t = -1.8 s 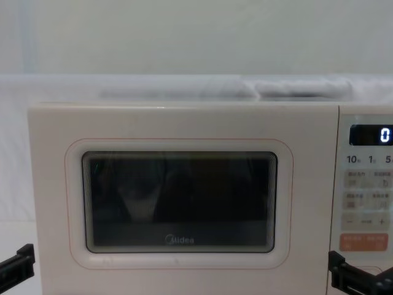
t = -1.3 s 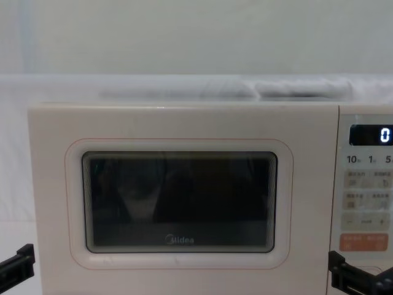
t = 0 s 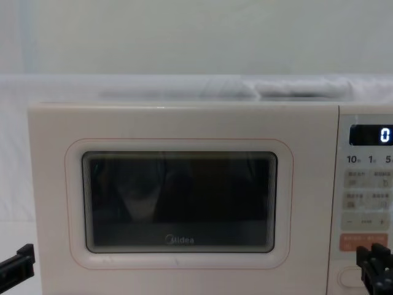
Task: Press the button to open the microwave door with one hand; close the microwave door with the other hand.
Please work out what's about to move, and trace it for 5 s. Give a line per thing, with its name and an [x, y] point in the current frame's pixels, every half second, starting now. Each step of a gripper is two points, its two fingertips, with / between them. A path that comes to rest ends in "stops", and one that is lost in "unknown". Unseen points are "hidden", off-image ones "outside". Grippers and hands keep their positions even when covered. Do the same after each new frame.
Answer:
right gripper: [362, 254]/[376, 251] [363, 252]/[374, 249] [365, 250]/[371, 247] [391, 229]/[392, 228] outside outside [360, 280]/[367, 278] [357, 281]/[364, 279] stops

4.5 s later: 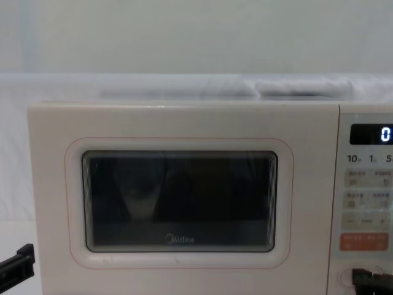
cream microwave door with window: [183, 203] [183, 203] [183, 203] [188, 216] [98, 222] [29, 222] stops
right gripper: [356, 277]/[361, 276] [355, 279]/[361, 278] [352, 276]/[358, 275] [348, 274]/[354, 273] [348, 275]/[355, 274] [350, 277]/[356, 276] [355, 278]/[361, 277] [367, 258]/[374, 257] outside outside outside

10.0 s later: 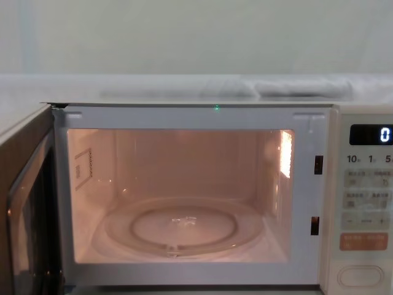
cream microwave door with window: [28, 221] [28, 221] [28, 221] [49, 223] [142, 230] [183, 228] [192, 223] [194, 217] [191, 212] [189, 208] [187, 206]
left gripper: outside outside outside outside [88, 145]/[82, 142] [158, 155]/[152, 152] [213, 149]/[207, 147] [234, 144]/[228, 142] [239, 139]/[233, 138] [242, 130]/[237, 128] [251, 128]/[245, 126]

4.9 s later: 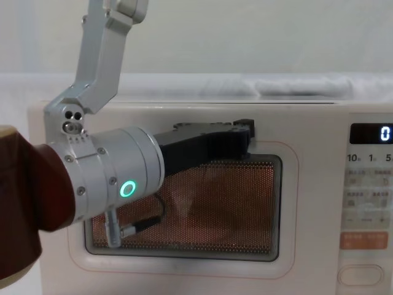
left gripper: [251, 129]/[246, 127] [249, 125]/[243, 123] [249, 124]/[243, 122] [250, 129]/[244, 127] [266, 125]/[260, 123] [261, 130]/[255, 127] [197, 149]/[190, 146] [77, 157]/[70, 154] outside outside outside

